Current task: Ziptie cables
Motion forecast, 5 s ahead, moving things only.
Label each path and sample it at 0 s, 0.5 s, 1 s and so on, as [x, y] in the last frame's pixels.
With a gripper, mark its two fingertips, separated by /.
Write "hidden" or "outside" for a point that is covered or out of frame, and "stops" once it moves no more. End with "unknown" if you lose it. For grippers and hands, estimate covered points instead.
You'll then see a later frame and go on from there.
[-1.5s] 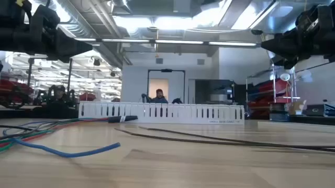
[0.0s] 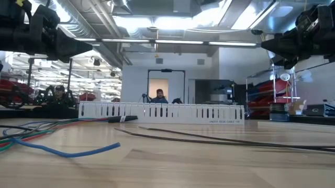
robot's left gripper: [92, 50]/[92, 50] [92, 50]/[92, 50] [92, 50]/[92, 50] [92, 50]/[92, 50] [92, 50]/[92, 50] [92, 43]/[92, 43] [103, 27]/[103, 26] [141, 23]/[140, 23] [158, 36]/[158, 36] [163, 62]/[163, 62] [170, 65]/[166, 51]
robot's right gripper: [261, 46]/[261, 46] [261, 46]/[261, 46] [261, 46]/[261, 46] [261, 46]/[261, 46] [261, 46]/[261, 46] [262, 44]/[262, 44] [260, 43]/[260, 43] [260, 46]/[260, 46] [275, 22]/[268, 32] [314, 23]/[296, 40] outside

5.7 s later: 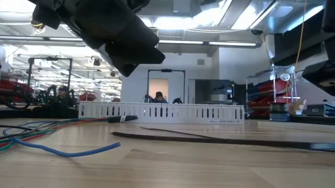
black zip tie: [230, 142] [187, 119] [152, 111] [135, 88] [137, 95] [154, 101] [180, 88] [194, 78] [202, 59] [209, 40] [213, 37]
robot's left gripper: [161, 59]/[155, 45] [177, 3]/outside [184, 63]/[186, 44] [197, 85]/[199, 63] [197, 80]/[197, 69] [201, 73]/[201, 72] [212, 50]/[212, 50] [212, 47]/[212, 47] [212, 47]/[212, 47] [211, 47]/[211, 47] [205, 48]/[205, 48]
robot's right gripper: outside [265, 97]/[264, 97] [231, 75]/[231, 75] [214, 63]/[214, 63] [213, 62]/[213, 62] [218, 50]/[216, 47] [253, 41]/[239, 38] [191, 88]/[185, 69] [181, 85]/[180, 82] [214, 43]/[214, 43] outside

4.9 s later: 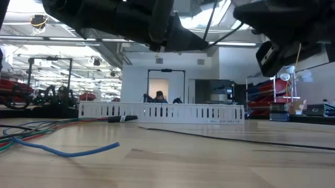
black zip tie: [214, 38] [210, 33] [223, 59] [241, 91] [241, 96] [237, 82] [227, 67] [220, 60] [220, 57] [220, 58] [222, 60]
robot's left gripper: [205, 48]/[205, 48] [204, 53]/[204, 53] [201, 62]/[201, 62] [195, 102]/[196, 101] [188, 116]/[195, 110] [197, 113]/[204, 104] [196, 116]/[208, 100] [194, 118]/[205, 103] [197, 124]/[209, 106] [195, 134]/[209, 117] [210, 137]/[224, 120]
robot's right gripper: [240, 9]/[240, 9] outside [231, 35]/[231, 35] [239, 81]/[239, 81] [250, 96]/[250, 96] [236, 69]/[236, 69] [217, 37]/[217, 37] [218, 19]/[218, 19] [216, 21]/[216, 21] [216, 28]/[216, 28] [216, 29]/[216, 29]

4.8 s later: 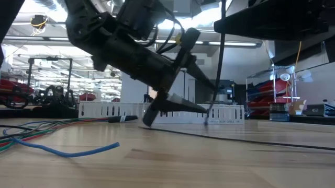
black zip tie: [221, 58] [223, 62] [222, 52] [224, 56] [217, 58] [208, 43] [200, 26] [199, 19] [199, 20] [200, 21] [198, 24]
robot's left gripper: [202, 135]/[216, 118] [208, 141]/[223, 125] [207, 141]/[223, 125] [216, 130]/[224, 122] [210, 100]/[210, 100] [200, 55]/[200, 55] [197, 41]/[197, 41] [194, 33]/[194, 33] [194, 30]/[194, 30] stops
robot's right gripper: [216, 27]/[216, 27] [217, 32]/[217, 32] [218, 19]/[218, 19] [219, 25]/[219, 25] [222, 29]/[222, 29] [227, 28]/[227, 28] outside outside outside outside outside

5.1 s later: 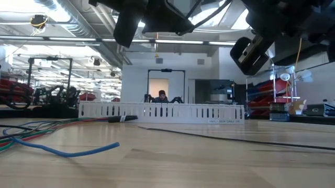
black zip tie: [198, 24] [194, 19] [191, 15] [189, 11] [187, 21] [187, 57] [196, 77] [225, 104] [229, 99] [232, 90] [232, 92]
robot's left gripper: [193, 30]/[193, 30] [193, 30]/[193, 30] [189, 35]/[189, 35] [187, 31]/[187, 31] [187, 33]/[187, 33] [180, 56]/[180, 56] [181, 58]/[181, 58] [180, 65]/[185, 64] [179, 91]/[189, 85] [177, 116]/[191, 108] [182, 132]/[197, 123]
robot's right gripper: outside outside outside outside outside [207, 46]/[207, 46] [208, 71]/[208, 71] [222, 102]/[222, 102] [221, 89]/[221, 89] [224, 69]/[224, 69] [223, 75]/[223, 75]

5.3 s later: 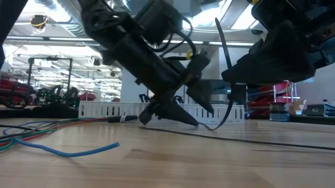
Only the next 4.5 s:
black zip tie: [232, 94] [234, 95] [234, 95] [226, 77] [217, 57] [210, 39] [210, 36] [210, 33] [207, 30] [202, 17]
robot's left gripper: [193, 139]/[208, 130] [210, 141]/[223, 134] [221, 133]/[222, 133] [200, 86]/[200, 86] [186, 56]/[186, 56] [197, 18]/[197, 18] [196, 9]/[196, 9] [195, 5]/[195, 5] [196, 5]/[196, 5] outside
robot's right gripper: [224, 78]/[224, 78] [226, 83]/[226, 83] [227, 87]/[227, 87] [236, 77]/[236, 77] [246, 16]/[246, 16] outside outside outside outside outside

